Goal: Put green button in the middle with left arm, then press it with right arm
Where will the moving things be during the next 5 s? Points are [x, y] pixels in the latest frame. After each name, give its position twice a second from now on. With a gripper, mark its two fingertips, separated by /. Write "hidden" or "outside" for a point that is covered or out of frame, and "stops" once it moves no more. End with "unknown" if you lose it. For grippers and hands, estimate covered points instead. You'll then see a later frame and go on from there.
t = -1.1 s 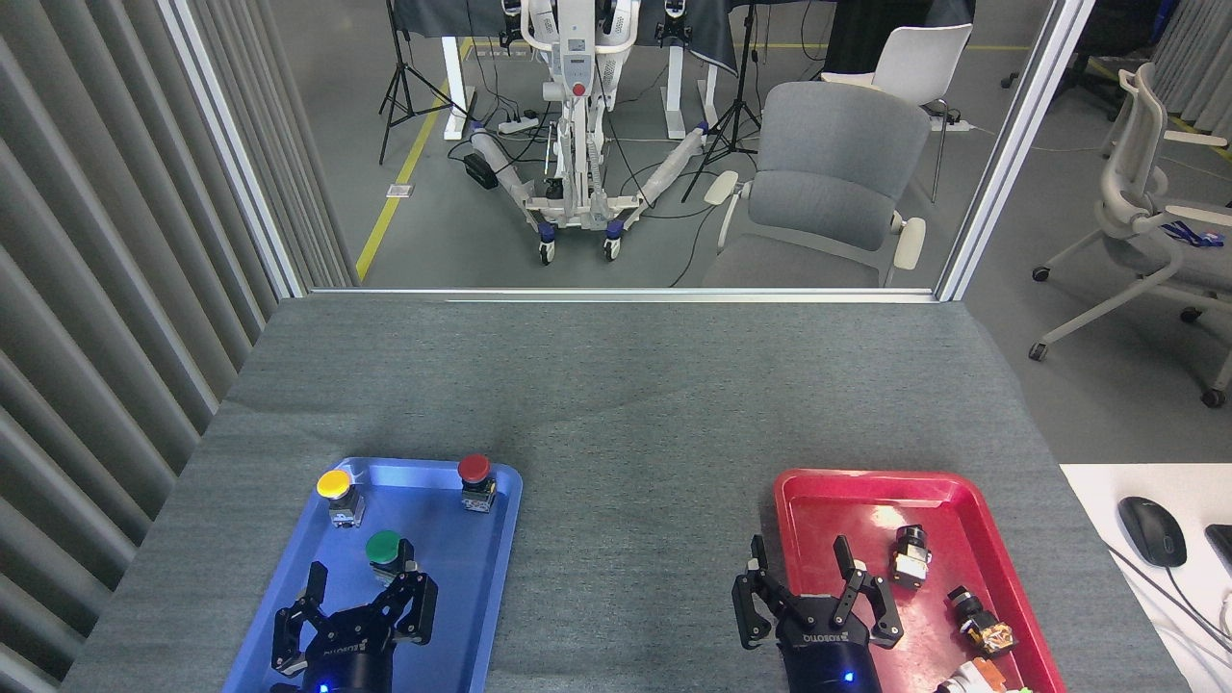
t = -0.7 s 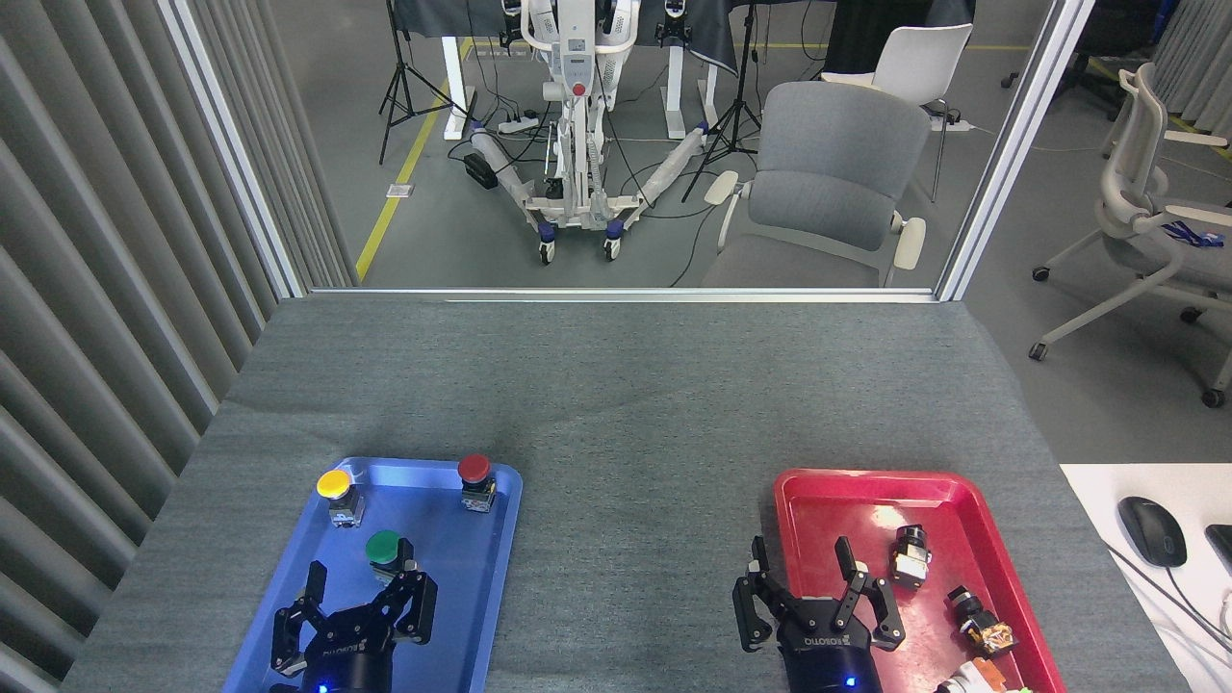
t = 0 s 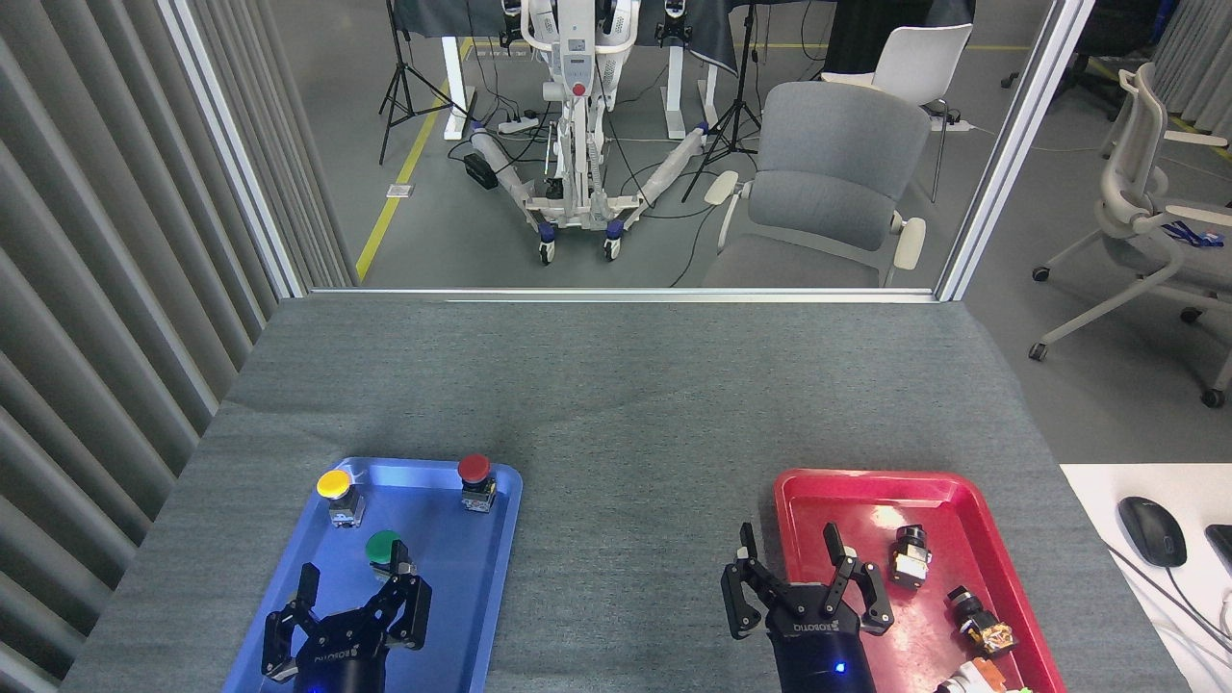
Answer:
green push button: [389, 560] [389, 560] [389, 560] [389, 560] [389, 560] [389, 560] [389, 560] [394, 558] [414, 549] [495, 538] [594, 558]
robot's left gripper: [309, 561]/[390, 538] [301, 579]/[383, 557] [301, 586]/[384, 568] [340, 575]/[419, 570] [356, 568]/[432, 565] [354, 565]/[428, 559] [365, 553]/[421, 548] [383, 549]/[403, 547] [417, 535]/[426, 535] [518, 517]/[525, 520] [620, 540]/[627, 543]
robot's right gripper: [828, 526]/[749, 528] [788, 509]/[711, 515] [774, 501]/[700, 506] [755, 506]/[683, 512] [741, 492]/[668, 499] [727, 484]/[654, 493] [703, 480]/[629, 495] [699, 484]/[626, 499] [726, 477]/[651, 486] [754, 474]/[679, 480] [806, 516]/[730, 514]

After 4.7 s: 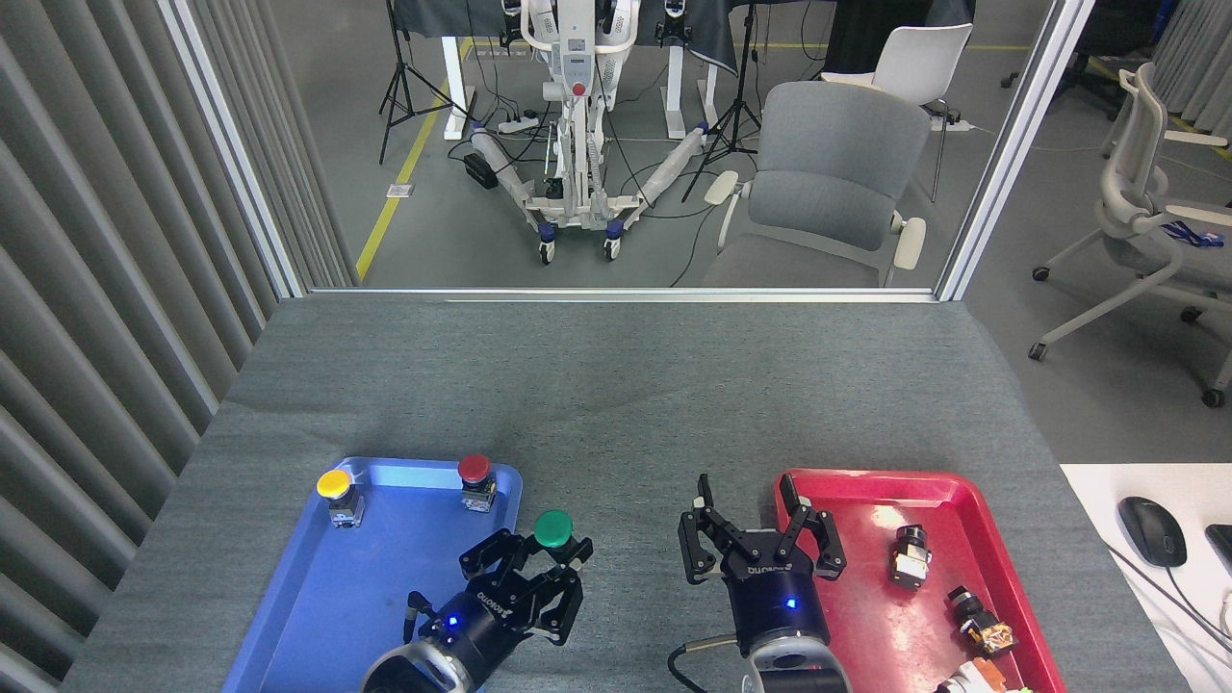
green push button: [554, 541] [627, 572] [633, 578] [639, 583] stops
robot's left gripper: [574, 525]/[581, 528] [632, 555]/[639, 558] [615, 553]/[664, 574] [608, 561]/[675, 583] [581, 570]/[649, 595] [486, 585]/[558, 608] [290, 595]/[372, 591] [220, 593]/[307, 581] [251, 545]/[330, 538] [272, 537]/[349, 532] [268, 532]/[350, 525]
robot's right gripper: [784, 481]/[708, 483] [823, 527]/[747, 523] [838, 530]/[763, 523] [835, 530]/[759, 524] [827, 531]/[763, 526] [780, 521]/[751, 520] [686, 535]/[686, 535] [646, 554]/[646, 554] [634, 571]/[634, 571] [654, 525]/[654, 525] [790, 534]/[708, 532]

